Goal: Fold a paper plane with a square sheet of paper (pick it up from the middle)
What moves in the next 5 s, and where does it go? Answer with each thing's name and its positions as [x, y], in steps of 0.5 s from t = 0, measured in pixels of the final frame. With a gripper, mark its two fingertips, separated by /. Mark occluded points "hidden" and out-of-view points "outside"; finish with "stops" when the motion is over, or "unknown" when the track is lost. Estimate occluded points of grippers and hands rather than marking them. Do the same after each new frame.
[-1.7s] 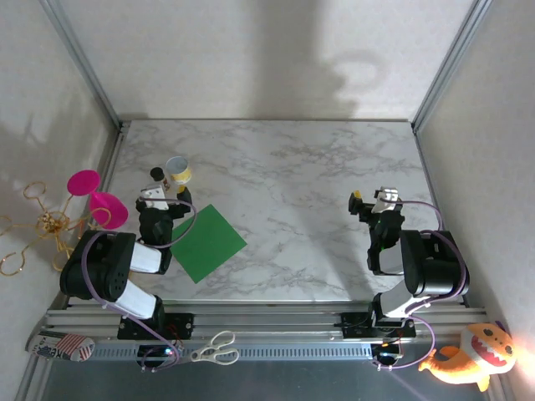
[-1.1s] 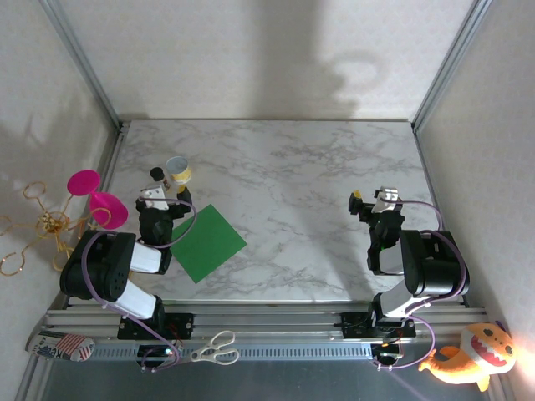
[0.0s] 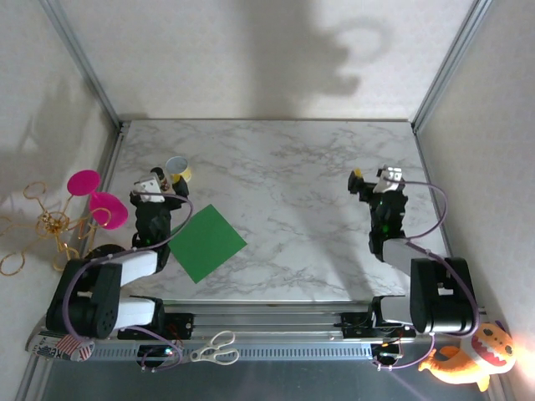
green paper sheet: [204, 242] [204, 242] [204, 242] [210, 239] [242, 225] [270, 213] [278, 211] [273, 214] [265, 219] stops
robot's left gripper: [145, 183]/[175, 176] [149, 168]/[175, 154] [148, 175]/[175, 161] [144, 174]/[171, 160] [143, 174]/[171, 160] [151, 173]/[179, 159] [181, 175]/[207, 163] [197, 187]/[220, 174] [211, 198]/[235, 185] [247, 210]/[274, 207] [253, 212]/[278, 213]
robot's right gripper: [358, 171]/[388, 174] [298, 160]/[320, 164] [215, 204]/[230, 202] [202, 214]/[213, 212] [212, 211]/[224, 210] [282, 189]/[294, 191] [282, 187]/[296, 190] [280, 190]/[295, 197] [277, 194]/[292, 207] [310, 175]/[332, 190] [317, 172]/[340, 187]

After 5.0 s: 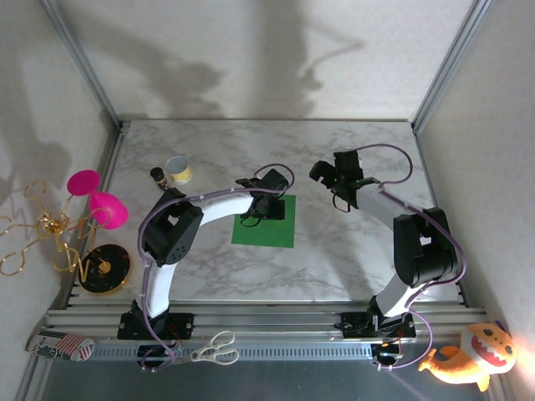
green paper sheet: [265, 220] [265, 220] [265, 220] [264, 219] [274, 203] [275, 203] [274, 208] [273, 214] [270, 214] [267, 215] [265, 216]
robot's left gripper: [253, 212]/[278, 213] [253, 213]/[277, 215] [253, 213]/[278, 215] [256, 213]/[276, 214] [264, 198]/[274, 196] [267, 204]/[273, 201] [262, 210]/[267, 209] [258, 210]/[268, 207] [250, 213]/[267, 207] [250, 219]/[264, 215] [249, 219]/[259, 215]
robot's right gripper: [317, 172]/[339, 187] [316, 173]/[339, 187] [316, 173]/[338, 187] [317, 173]/[339, 188] [315, 170]/[335, 185] [299, 178]/[309, 186] [277, 205]/[281, 207] [276, 209]/[280, 210] [275, 208]/[279, 210] [273, 204]/[280, 208] [283, 190]/[290, 195]

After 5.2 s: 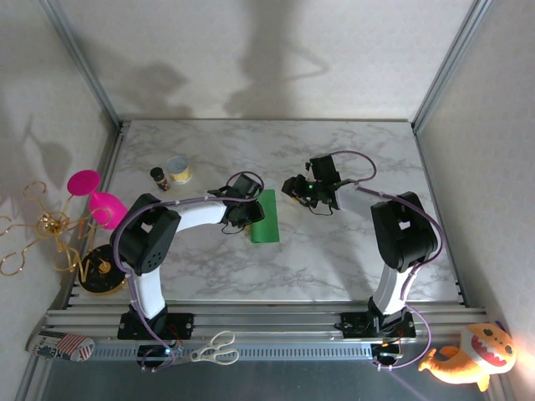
robot's left gripper: [249, 219]/[258, 215] [249, 219]/[257, 216] [249, 220]/[257, 216] [249, 220]/[257, 216] [249, 220]/[257, 216] [249, 220]/[257, 216] [241, 204]/[252, 199] [262, 204]/[264, 203] [263, 213]/[264, 212] [260, 214]/[261, 214] [237, 215]/[238, 215]
robot's right gripper: [283, 191]/[291, 196] [284, 192]/[291, 197] [283, 195]/[290, 200] [276, 203]/[282, 206] [270, 208]/[271, 209] [270, 211]/[271, 212] stops

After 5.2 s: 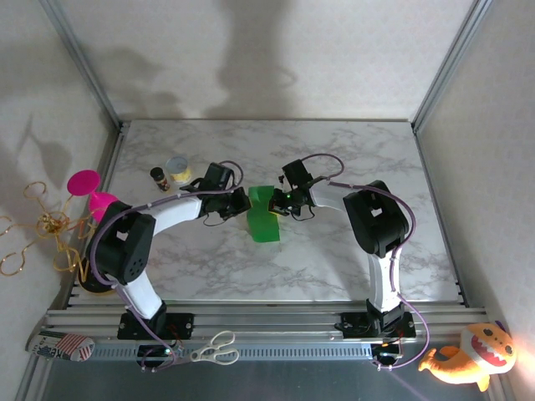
robot's left gripper: [249, 207]/[250, 207] [254, 222]/[254, 221] [244, 221]/[244, 221] [260, 220]/[260, 220] [246, 239]/[246, 239] [258, 214]/[258, 214] [253, 237]/[253, 237] [251, 223]/[251, 223] [259, 208]/[260, 208] [243, 204]/[243, 204] [258, 196]/[258, 196]

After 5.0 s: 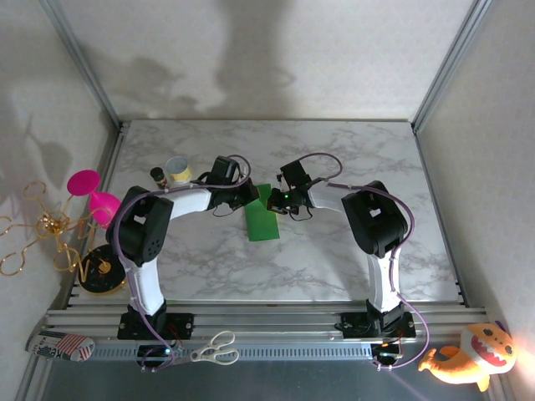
robot's left gripper: [258, 196]/[258, 196] [249, 197]/[249, 197] [239, 187]/[239, 187] [249, 187]/[249, 187] [242, 186]/[242, 186] [248, 190]/[248, 190] [248, 199]/[248, 199] [248, 199]/[248, 199] [248, 199]/[248, 199] [248, 199]/[248, 199] [249, 196]/[251, 195]
robot's right gripper: [272, 213]/[272, 213] [272, 212]/[272, 213] [272, 211]/[272, 211] [272, 210]/[272, 211] [272, 208]/[272, 208] [271, 205]/[271, 205] [268, 205]/[269, 205] [251, 215]/[251, 215] [254, 221]/[254, 221] [263, 238]/[264, 238] [267, 223]/[268, 223]

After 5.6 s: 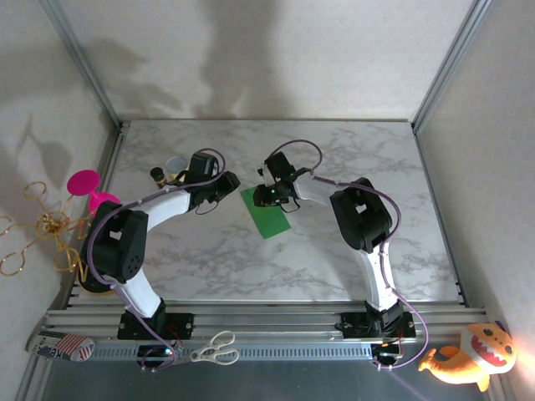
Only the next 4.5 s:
robot's left gripper: [229, 189]/[236, 183] [236, 193]/[245, 186] [263, 195]/[269, 190] [262, 200]/[266, 197] stops
robot's right gripper: [257, 203]/[262, 202] [265, 199]/[273, 202] [286, 190]/[296, 196] [289, 202]/[299, 209] [284, 214]/[294, 220] [282, 223]/[291, 228] [282, 225]/[291, 230] stops

